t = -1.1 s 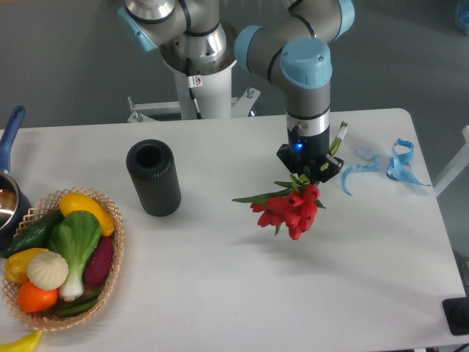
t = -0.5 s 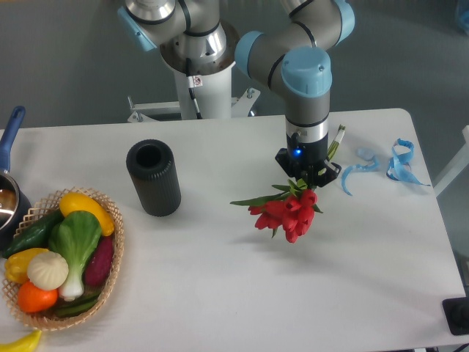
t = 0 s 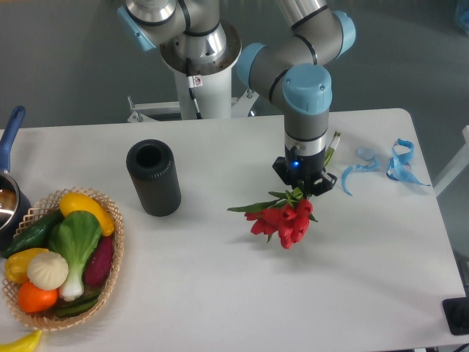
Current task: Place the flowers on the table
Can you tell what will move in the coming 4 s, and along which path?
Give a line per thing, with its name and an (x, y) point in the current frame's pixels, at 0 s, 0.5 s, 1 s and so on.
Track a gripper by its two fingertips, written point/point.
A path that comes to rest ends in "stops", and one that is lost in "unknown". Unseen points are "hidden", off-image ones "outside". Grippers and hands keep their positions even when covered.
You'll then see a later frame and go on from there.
red tulip bouquet: (289, 205) (287, 219) (292, 234) stops
gripper: (307, 198)/(301, 196) (310, 206)/(289, 197) (324, 206)/(287, 192) (340, 204)/(302, 190) (341, 203)/(303, 190) (342, 202)/(304, 189) (343, 202)/(306, 189) (343, 202)/(305, 189) (349, 204)/(311, 191)

